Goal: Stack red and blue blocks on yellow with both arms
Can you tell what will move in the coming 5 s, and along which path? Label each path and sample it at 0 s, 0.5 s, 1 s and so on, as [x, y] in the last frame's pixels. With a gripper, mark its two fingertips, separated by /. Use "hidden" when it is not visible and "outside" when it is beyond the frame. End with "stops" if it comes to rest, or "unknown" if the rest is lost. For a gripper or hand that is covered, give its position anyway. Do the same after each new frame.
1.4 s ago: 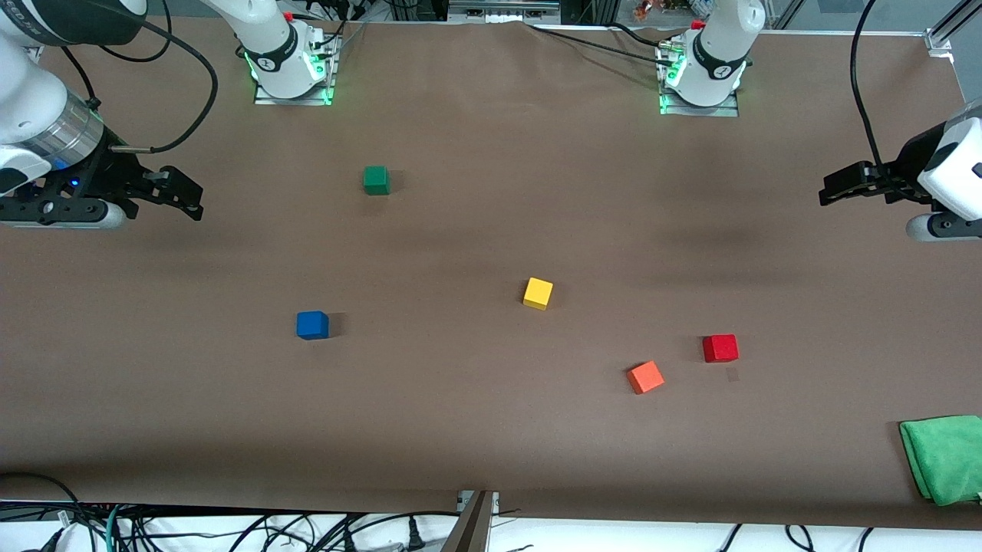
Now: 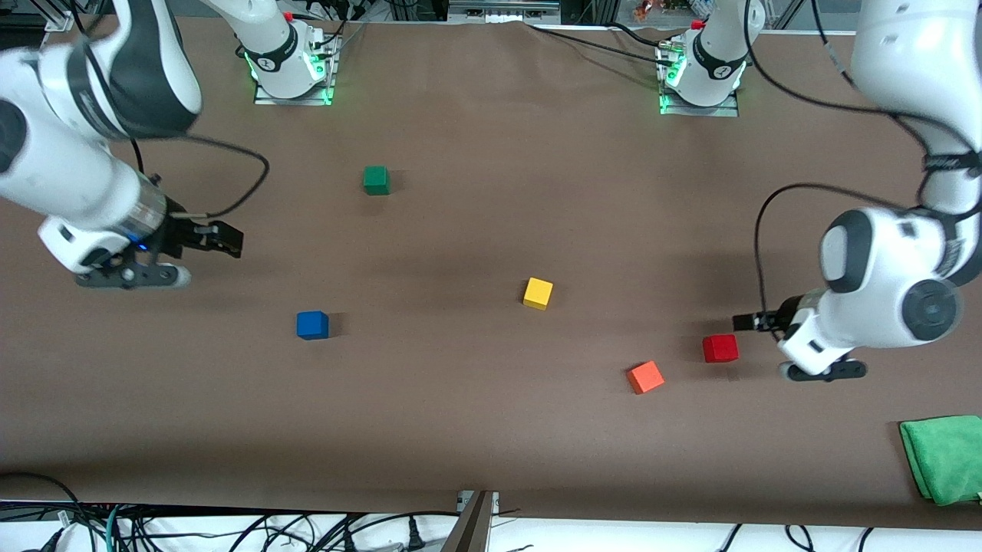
red block: [720, 348] [720, 348] [718, 349] [660, 333] [594, 313] hidden hidden hidden [540, 284] stops
blue block: [311, 325] [311, 325] [311, 325] [311, 325] [296, 315] [261, 284] [313, 286] [376, 298] [462, 299] [526, 282] [540, 276]
robot's left gripper: [737, 322]/[783, 320] [709, 345]/[750, 342] [708, 346]/[737, 344] [681, 342]/[704, 340] [557, 294]/[583, 294] [539, 284]/[564, 288] [528, 276]/[552, 281] [533, 290]/[573, 296] [623, 310]/[676, 306] [762, 275]/[823, 270] [833, 225]/[900, 221]
robot's right gripper: [180, 253]/[234, 253] [220, 301]/[269, 296] [287, 333]/[328, 328] [297, 330]/[327, 327] [286, 320]/[311, 317] [241, 287]/[270, 284] [300, 286]/[329, 286] [336, 300]/[365, 303] [450, 299]/[475, 306] [522, 274]/[547, 281] [525, 277]/[549, 284]

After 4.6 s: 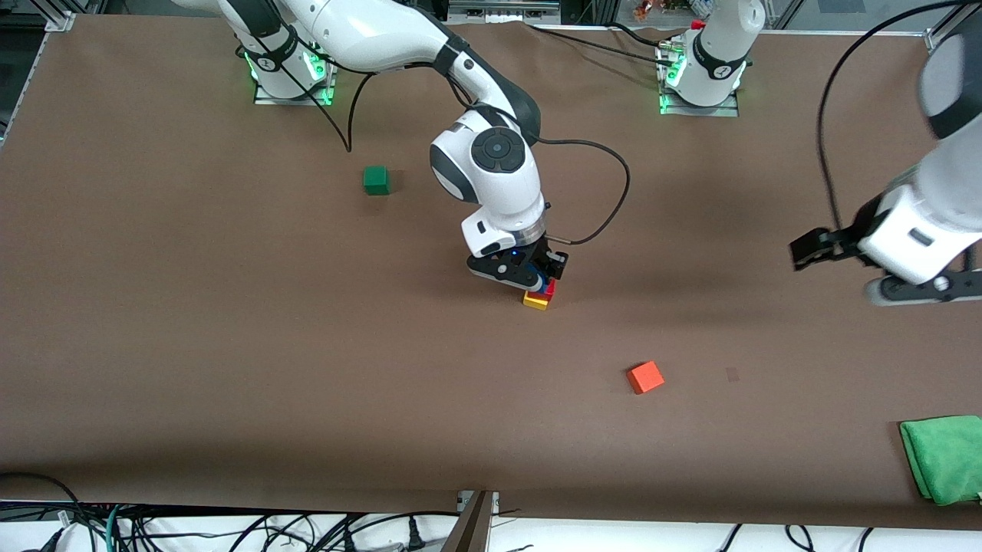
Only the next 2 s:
robot's left gripper: [793, 264]/[857, 260] [835, 216]/[900, 212] stops
robot's right gripper: [523, 274]/[547, 282] [527, 277]/[551, 284] [515, 274]/[556, 287] [409, 293]/[457, 310] [300, 266]/[349, 279]

